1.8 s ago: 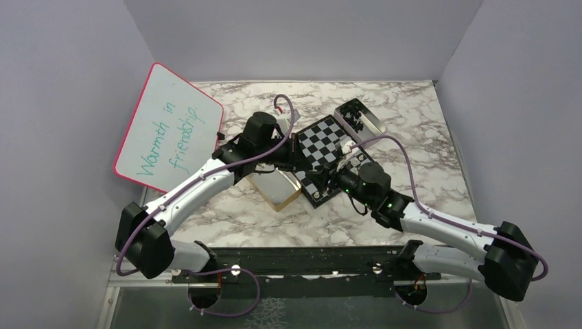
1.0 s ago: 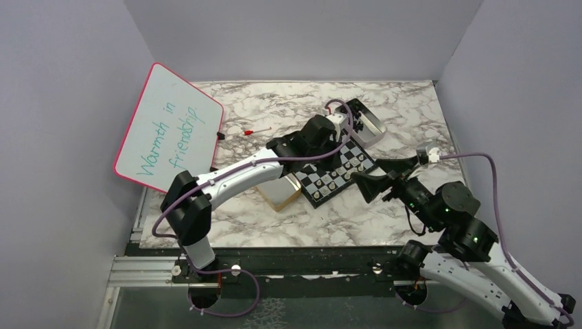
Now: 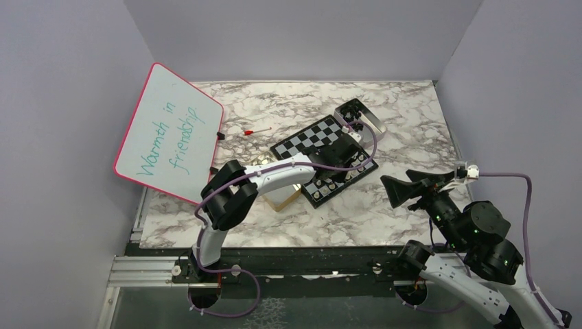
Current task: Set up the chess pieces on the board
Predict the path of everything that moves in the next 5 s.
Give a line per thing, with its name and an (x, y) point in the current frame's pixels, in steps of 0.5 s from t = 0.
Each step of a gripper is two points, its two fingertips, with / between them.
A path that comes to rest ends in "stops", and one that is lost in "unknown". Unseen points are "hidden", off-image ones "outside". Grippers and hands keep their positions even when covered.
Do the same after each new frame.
robot's left gripper: (341, 175)/(342, 176) (340, 177)/(342, 178) (340, 178)/(342, 179) (338, 177)/(343, 180) (337, 161)/(345, 164) (283, 148)/(293, 150) (258, 158)/(263, 159) (257, 166)/(261, 167) (258, 169)/(261, 170) (261, 171)/(263, 172) (265, 172)/(265, 172)
robot's right gripper: (384, 174)/(407, 169) (384, 174)/(407, 169) (385, 174)/(408, 169) (384, 175)/(407, 170) (375, 178)/(399, 175) (366, 182)/(391, 179) stops

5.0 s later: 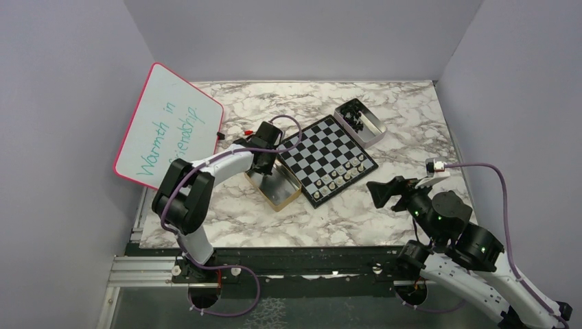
white chess piece: hidden hidden hidden (281, 178) (280, 179) (280, 181) (280, 181) (279, 181) (295, 166) hidden hidden
robot's left gripper: (265, 172)/(265, 172) (272, 162)/(272, 162) (278, 171)/(278, 171) (281, 177)/(281, 177) (280, 179)/(280, 179) (279, 181)/(279, 181) (280, 182)/(280, 182) (280, 184)/(280, 184) (275, 166)/(280, 195) (259, 146)/(281, 162) (256, 158)/(279, 170)
robot's right gripper: (369, 181)/(393, 179) (360, 178)/(384, 177) (332, 171)/(356, 168) (306, 166)/(312, 164) (281, 167)/(287, 167) (280, 176)/(286, 176) (279, 177)/(283, 178) (279, 179)/(280, 179) (294, 164)/(296, 163) (338, 144)/(340, 144) (376, 151)/(378, 151)

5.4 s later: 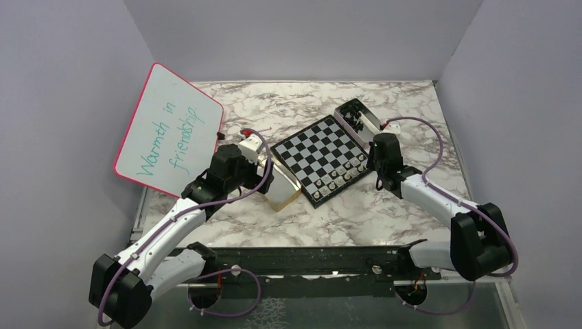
robot's left gripper: (249, 165)/(273, 176) (247, 164)/(271, 175) (246, 163)/(270, 174) (246, 163)/(270, 174) (246, 163)/(270, 174) (246, 163)/(270, 174) (246, 163)/(270, 174) (247, 165)/(270, 176) (246, 164)/(265, 169) (254, 161)/(261, 160) (258, 162)/(262, 161)
robot's right gripper: (373, 155)/(374, 156) (370, 158)/(372, 158) (369, 159)/(371, 160) (369, 160)/(370, 160) (368, 159)/(370, 159) (367, 158)/(371, 159) (366, 159)/(370, 160) (366, 151)/(376, 153) (365, 143)/(377, 144) (365, 144)/(376, 144) (366, 148)/(377, 147)

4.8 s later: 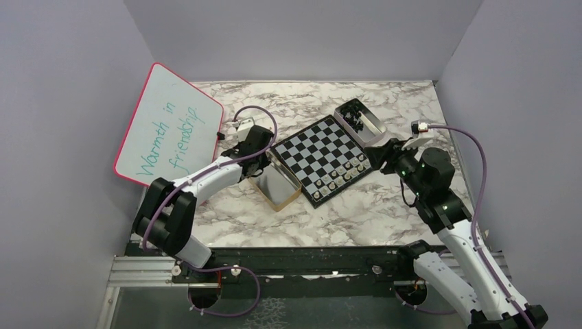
robot's left gripper: (258, 161)/(263, 159) (259, 162)/(263, 161) (260, 167)/(263, 166) (260, 164)/(264, 163) (260, 164)/(261, 164) (268, 159)/(269, 159) (291, 164)/(291, 164) (301, 176)/(301, 176) (305, 183)/(305, 183) stops
robot's right gripper: (366, 147)/(377, 147) (366, 149)/(376, 148) (365, 150)/(375, 149) (363, 150)/(373, 149) (362, 151)/(372, 150) (354, 160)/(363, 155) (339, 174)/(344, 162) (322, 182)/(323, 169) (306, 187)/(305, 172) (304, 187)/(303, 180) (304, 188)/(304, 186)

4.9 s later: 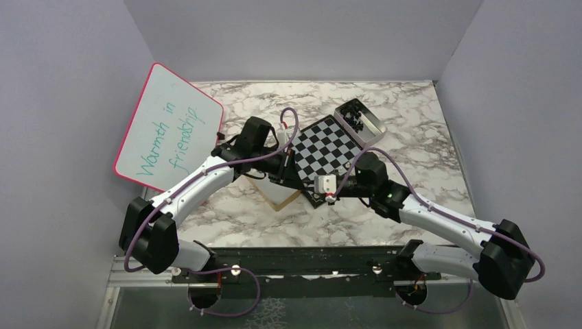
white chess pawn: (305, 187) (303, 179) (306, 168) (309, 165) (313, 164) hidden hidden hidden hidden hidden hidden
robot's left gripper: (304, 187)/(305, 188) (298, 165)/(306, 168) (299, 156)/(306, 157) (307, 158)/(312, 159) (312, 159)/(312, 159) (305, 159)/(305, 159) (316, 171)/(316, 171) (312, 183)/(312, 183) stops
robot's right gripper: (303, 187)/(303, 185) (307, 176)/(308, 174) (308, 166)/(309, 165) (310, 164)/(311, 163) (311, 164)/(312, 163) (318, 181)/(335, 169) (344, 179)/(365, 175) (358, 183)/(380, 181) stops

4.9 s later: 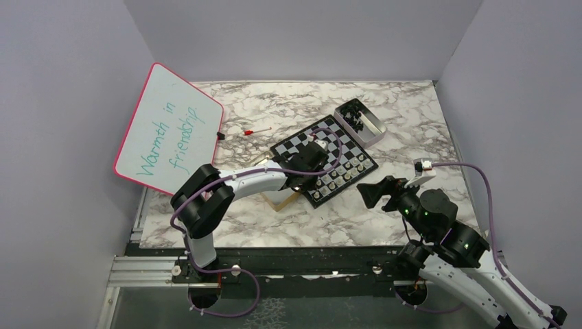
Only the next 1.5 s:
robot's left gripper: (312, 185)/(313, 185) (312, 184)/(317, 186) (314, 164)/(327, 169) (287, 157)/(313, 164)

